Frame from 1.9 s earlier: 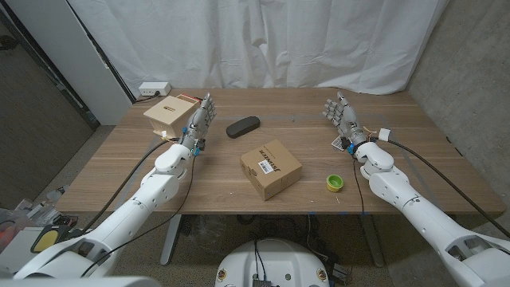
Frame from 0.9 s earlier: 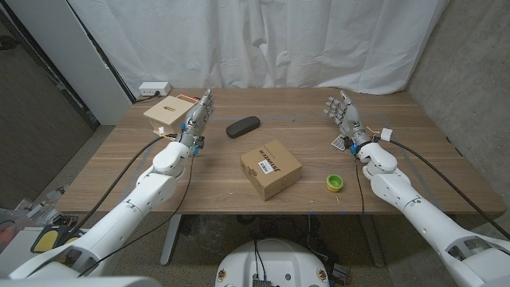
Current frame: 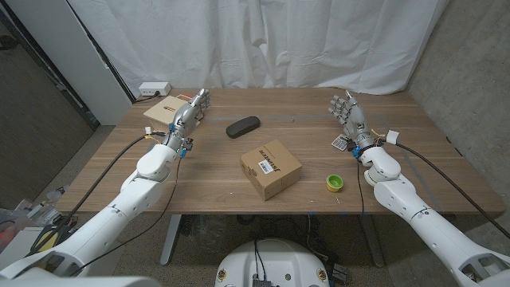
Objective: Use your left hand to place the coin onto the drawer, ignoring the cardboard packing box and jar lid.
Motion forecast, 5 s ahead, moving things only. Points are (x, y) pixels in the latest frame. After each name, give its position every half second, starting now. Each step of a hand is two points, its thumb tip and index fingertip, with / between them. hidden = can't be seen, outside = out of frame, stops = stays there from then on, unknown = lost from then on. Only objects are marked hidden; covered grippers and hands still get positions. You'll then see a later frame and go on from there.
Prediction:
left robot hand: (203, 89)/(208, 92) (206, 91)/(208, 89) (204, 96)/(205, 89) (206, 102)/(205, 88) (212, 107)/(210, 90) (218, 110)/(217, 93) (222, 112)/(224, 96) (222, 116)/(224, 100) (220, 117)/(226, 104) (227, 120)/(234, 108) (237, 129)/(247, 116)
right robot hand: (347, 91)/(334, 96) (350, 89)/(336, 95) (348, 90)/(334, 94) (346, 90)/(333, 94) (347, 90)/(334, 95) (350, 91)/(337, 96) (352, 90)/(339, 95) (351, 87)/(338, 92) (347, 81)/(334, 87) stops

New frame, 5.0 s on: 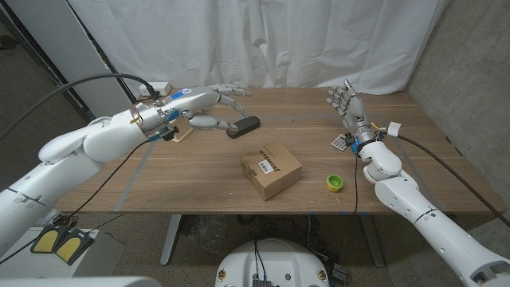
left robot hand: (237, 129)/(247, 116) (245, 136)/(257, 125) (253, 147)/(265, 138) (259, 153)/(271, 145) (265, 147)/(277, 140) (263, 143)/(274, 137) (260, 144)/(270, 138) (256, 146)/(267, 140) (253, 149)/(263, 143) (246, 154)/(257, 148) (241, 159)/(252, 151)
right robot hand: (346, 80)/(332, 86) (348, 77)/(335, 84) (362, 73)/(347, 81) (373, 77)/(356, 85) (379, 81)/(360, 89) (381, 74)/(363, 83) (386, 64)/(368, 74) (385, 60)/(367, 72) (383, 57)/(366, 69) (381, 54)/(364, 67) (382, 49)/(367, 62)

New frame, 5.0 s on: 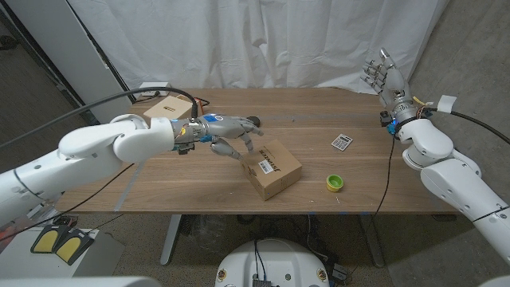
left robot hand: (241, 159)/(252, 151) (243, 163)/(253, 155) (247, 167)/(257, 159) (248, 170)/(258, 163) (249, 170)/(258, 164) (250, 171)/(258, 166) (251, 172)/(258, 168) stops
right robot hand: (382, 49)/(367, 62) (384, 45)/(367, 60) (387, 44)/(369, 58) (388, 44)/(371, 57) (390, 45)/(372, 58) stops

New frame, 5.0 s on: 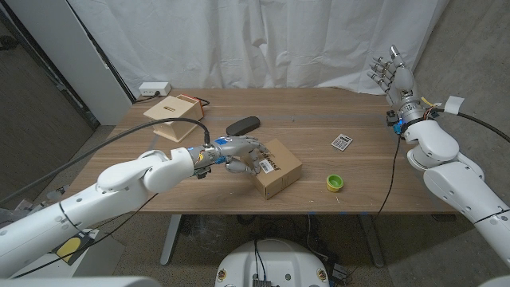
small coin: (255, 171) (257, 170) (255, 163) (254, 154) (249, 141) (243, 128) (236, 116) (226, 107) (216, 100) (203, 95) (190, 92)
left robot hand: (254, 173)/(258, 171) (256, 172)/(260, 169) (255, 164)/(259, 163) (253, 155)/(257, 152) (248, 142)/(251, 139) (242, 129)/(244, 126) (235, 116)/(236, 114) (225, 107)/(226, 106) (215, 101)/(217, 99) (202, 96)/(205, 94) (189, 93)/(193, 90)
right robot hand: (393, 45)/(375, 58) (393, 46)/(375, 59) (394, 46)/(375, 58) (394, 44)/(375, 57) (396, 43)/(376, 55) (398, 42)/(378, 55) (401, 42)/(380, 54) (404, 42)/(382, 54) (408, 44)/(385, 55) stops

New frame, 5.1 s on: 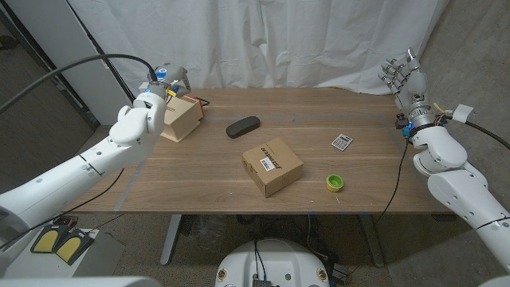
small coin: (187, 91) hidden hidden hidden hidden hidden hidden hidden hidden (180, 109) (180, 109)
left robot hand: (186, 92)/(190, 89) (178, 91)/(182, 88) (173, 91)/(176, 89) (171, 94)/(173, 92) (171, 99)/(173, 97) (172, 102)/(174, 100) (173, 105)/(174, 103) (173, 105)/(173, 103) (173, 105)/(171, 100) (177, 100)/(171, 92) (183, 87)/(175, 79)
right robot hand: (410, 48)/(386, 59) (409, 49)/(386, 60) (409, 50)/(387, 61) (409, 52)/(386, 63) (407, 52)/(384, 64) (405, 51)/(382, 63) (404, 50)/(382, 63) (404, 49)/(381, 61) (401, 48)/(379, 61) (398, 48)/(377, 61) (396, 50)/(375, 63)

